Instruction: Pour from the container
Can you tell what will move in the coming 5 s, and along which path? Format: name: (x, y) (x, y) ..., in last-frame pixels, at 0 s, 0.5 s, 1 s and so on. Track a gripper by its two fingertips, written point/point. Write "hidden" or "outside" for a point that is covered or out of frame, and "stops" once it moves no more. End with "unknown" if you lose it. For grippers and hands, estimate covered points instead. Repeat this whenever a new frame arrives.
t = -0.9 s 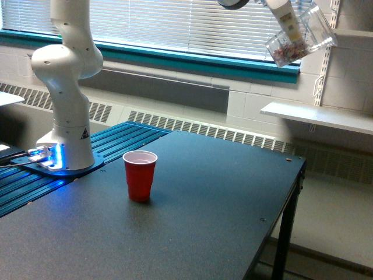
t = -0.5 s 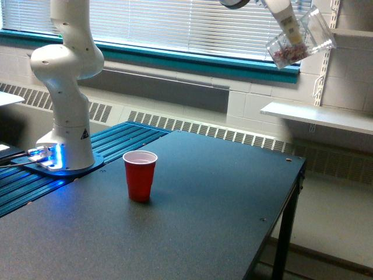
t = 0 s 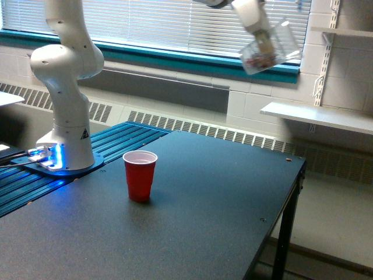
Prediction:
clear plastic cup: (270, 49) (239, 57) (211, 73) (189, 89) (176, 105) (166, 114) (162, 115) (160, 115) (161, 115) (160, 118) (152, 118)
small red and white beads: (260, 62) (229, 69) (201, 84) (179, 98) (165, 113) (155, 121) (151, 122) (151, 121) (153, 120) (150, 124) (141, 123)
gripper: (267, 54)/(268, 54) (233, 62)/(234, 62) (209, 80)/(210, 80) (187, 94)/(188, 93) (172, 111)/(172, 110) (166, 119)/(167, 118) (159, 118)/(159, 117) (159, 117)/(159, 116) (160, 116)/(159, 115) (159, 120)/(158, 119) (151, 120)/(150, 119)

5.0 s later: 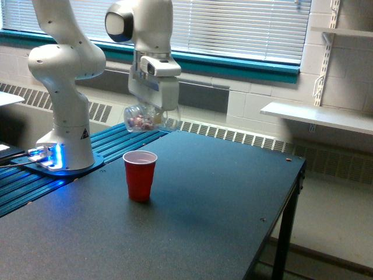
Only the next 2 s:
clear plastic cup: (152, 118) (133, 123) (123, 122) (115, 121) (112, 123)
small red and white beads: (141, 123) (123, 128) (114, 127) (109, 128) (124, 136)
gripper: (151, 120)/(150, 119) (134, 125)/(132, 124) (123, 123)/(121, 122) (115, 123)/(113, 122) (111, 124)/(109, 123)

